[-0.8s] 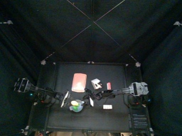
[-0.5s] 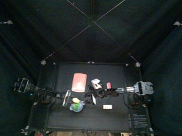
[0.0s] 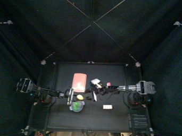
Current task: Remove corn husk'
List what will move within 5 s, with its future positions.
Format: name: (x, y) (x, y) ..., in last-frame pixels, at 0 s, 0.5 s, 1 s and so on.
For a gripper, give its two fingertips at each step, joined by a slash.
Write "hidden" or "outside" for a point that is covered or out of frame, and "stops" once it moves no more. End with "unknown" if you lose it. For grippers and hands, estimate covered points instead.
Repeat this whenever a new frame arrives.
yellow toy corn with green husk: (80, 97) (82, 96) (84, 95) (84, 94) (84, 94) (85, 94) (86, 95) (87, 96) stops
robot's left gripper: (81, 97)/(80, 102) (83, 95)/(82, 100) (85, 94)/(84, 99) (85, 93)/(85, 98) (85, 94)/(85, 98) (85, 93)/(85, 100) (85, 95)/(84, 102) (87, 95)/(86, 102) (88, 94)/(87, 101) (88, 95)/(87, 101) (86, 96)/(86, 99)
robot's right gripper: (85, 99)/(84, 93) (85, 99)/(84, 93) (85, 99)/(84, 93) (85, 97)/(84, 93) (84, 97)/(84, 93) (84, 97)/(84, 93) (87, 99)/(87, 94) (88, 100)/(87, 95) stops

